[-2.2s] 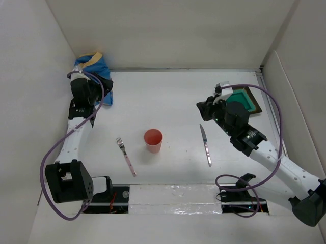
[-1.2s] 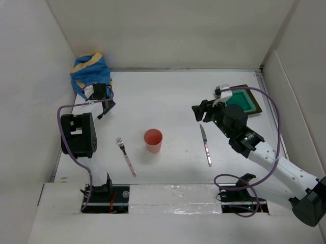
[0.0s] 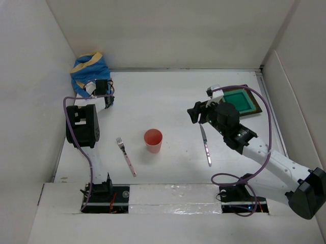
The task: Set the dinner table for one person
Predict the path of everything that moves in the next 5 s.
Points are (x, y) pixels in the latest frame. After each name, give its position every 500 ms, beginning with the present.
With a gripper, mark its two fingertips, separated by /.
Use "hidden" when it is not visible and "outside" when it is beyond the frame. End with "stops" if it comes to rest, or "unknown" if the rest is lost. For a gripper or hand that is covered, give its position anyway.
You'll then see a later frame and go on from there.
blue Pikachu placemat: (92, 78) (93, 77) (104, 84) (121, 88) (120, 82) (120, 81) (121, 81) (120, 81) (120, 81) (124, 77) (145, 69)
robot's left gripper: (108, 103)/(109, 102) (101, 69)/(102, 68) (91, 29)/(92, 28) (106, 36)/(107, 35) (105, 32)/(106, 31) (105, 31)/(106, 30) (106, 31)/(107, 30) (106, 31)/(107, 30) (104, 31)/(105, 30) (103, 31)/(104, 30) (99, 35)/(100, 34)
robot's right gripper: (188, 109)/(197, 106) (190, 109)/(194, 108) (162, 104)/(171, 99) (133, 115)/(142, 106) (137, 112)/(147, 104) (147, 110)/(151, 103) (143, 112)/(146, 106) (140, 111)/(144, 107) (143, 112)/(143, 112) (150, 89)/(150, 89) (195, 56)/(195, 56)

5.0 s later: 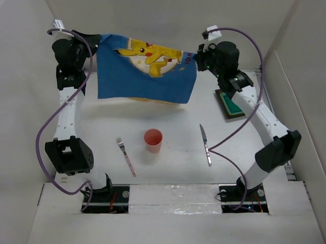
blue Pikachu placemat: (146, 69) (155, 66) (159, 65) (160, 78) (161, 90) (162, 94) (162, 95) (162, 95) (162, 95) (164, 97) (165, 99)
robot's left gripper: (99, 35)/(100, 34) (111, 40)/(112, 39) (111, 31)/(111, 30) (117, 76)/(117, 75) (115, 94)/(116, 92) (108, 94)/(112, 90) (112, 115)/(117, 110) (111, 121)/(116, 117) (115, 120)/(120, 117) (118, 119)/(119, 118) (122, 125)/(123, 124)
robot's right gripper: (195, 56)/(195, 56) (220, 55)/(220, 55) (211, 36)/(211, 36) (206, 85)/(206, 85) (203, 105)/(203, 105) (210, 109)/(212, 109) (205, 118)/(212, 118) (203, 118)/(209, 120) (202, 119)/(206, 120) (205, 119)/(205, 119) (208, 120)/(208, 120)

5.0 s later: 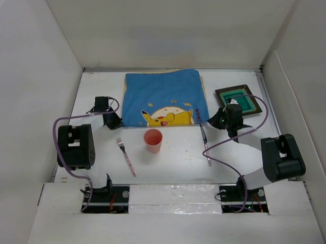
green square plate: (238, 102) (238, 102) (238, 102) (238, 101) (237, 100) (238, 98) (236, 90) (190, 91) (162, 94) (162, 98) (162, 99)
robot's left gripper: (122, 125)/(123, 124) (114, 121)/(118, 117) (117, 101)/(118, 100) (121, 111)/(126, 110) stops
robot's right gripper: (208, 121)/(208, 121) (208, 119)/(214, 121) (247, 109)/(248, 110) (244, 113)/(247, 120) (240, 109)/(240, 113) (240, 107)/(240, 107) (243, 97)/(243, 97) (186, 90)/(186, 90) (176, 94)/(176, 94) (176, 101)/(176, 101) (178, 96)/(184, 98)

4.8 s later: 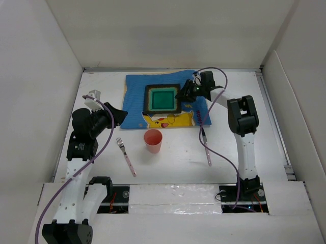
pink cup: (153, 140) (153, 140) (154, 140) (159, 129) (177, 80) (185, 78) (192, 77) stops
pink-handled knife: (205, 145) (205, 145) (205, 145) (205, 145) (205, 145) (205, 145) (205, 145) (205, 145) (205, 145) (204, 145) (199, 147)
robot's left gripper: (122, 112)/(127, 112) (122, 112)/(125, 111) (122, 113)/(127, 112) (123, 113)/(127, 112) (123, 113)/(128, 112) (124, 113)/(128, 112) (124, 113)/(128, 112) (124, 113)/(129, 112) (128, 114)/(129, 114) stops
robot's right gripper: (175, 97)/(178, 100) (188, 88)/(188, 88) (158, 129)/(165, 124) (161, 129)/(161, 129) (191, 67)/(191, 67) (200, 71)/(200, 71) (204, 72)/(204, 72) (197, 70)/(205, 71) (211, 107)/(211, 107) (202, 142)/(209, 143) (199, 153)/(203, 153)

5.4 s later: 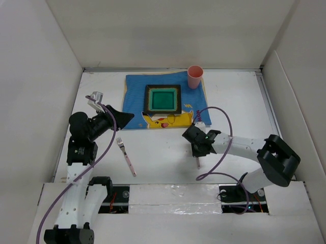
pink-handled knife: (195, 148) (191, 124) (188, 104) stops
pink-handled fork: (126, 157) (126, 157) (126, 157) (126, 157) (126, 157) (126, 157) (126, 157) (125, 155) (130, 114) (132, 103) (135, 104)
robot's left gripper: (130, 113)/(133, 114) (130, 113)/(133, 113) (129, 114)/(133, 113) (129, 114)/(133, 113) (129, 114)/(133, 113) (125, 112)/(127, 111) (101, 106)/(108, 101) (99, 109)/(105, 103) (103, 107)/(106, 104) (108, 107)/(110, 104) (109, 106)/(112, 104)
robot's right gripper: (197, 155)/(197, 155) (194, 139)/(195, 139) (188, 108)/(188, 108) (189, 109)/(190, 109) (190, 107)/(192, 107) (145, 144)/(145, 144) (129, 161)/(134, 157) (128, 159)/(128, 158) (129, 118)/(130, 118) (132, 104)/(133, 104) (135, 104)/(136, 104)

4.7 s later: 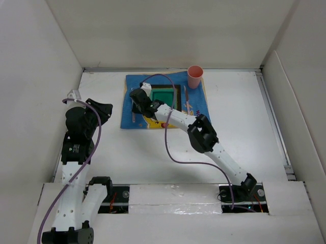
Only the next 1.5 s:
robot's right gripper: (134, 107)/(135, 107) (136, 106)/(137, 106) (133, 106)/(137, 107) (133, 94)/(142, 94)

